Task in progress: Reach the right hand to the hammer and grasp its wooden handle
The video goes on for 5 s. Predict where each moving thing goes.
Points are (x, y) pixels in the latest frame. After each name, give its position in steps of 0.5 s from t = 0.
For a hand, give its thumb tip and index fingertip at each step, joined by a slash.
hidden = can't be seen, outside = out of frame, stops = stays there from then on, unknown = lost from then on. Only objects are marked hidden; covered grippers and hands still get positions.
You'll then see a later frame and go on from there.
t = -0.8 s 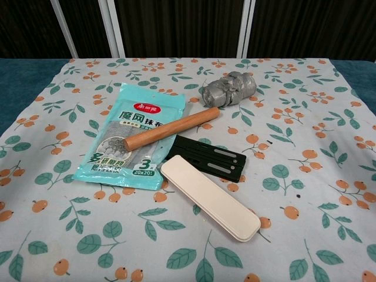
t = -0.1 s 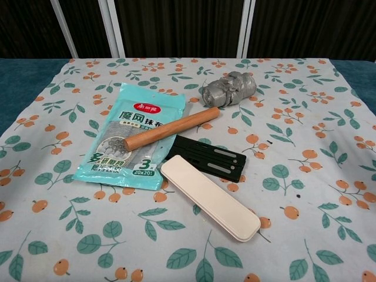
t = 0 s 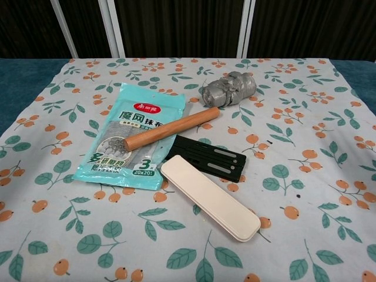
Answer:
wooden handle rod: (172, 129) (172, 129) (172, 129) (172, 129) (172, 129) (172, 129) (173, 130) (175, 133) (176, 129) (183, 111) (190, 95)
right robot hand: outside outside (283, 106)/(259, 59) (235, 116)/(210, 82) (203, 124)/(181, 99) (190, 131)/(173, 114) (184, 136)/(173, 122) (182, 138)/(173, 126) (181, 135)/(174, 123) (186, 118)/(180, 104) (194, 102)/(187, 88)

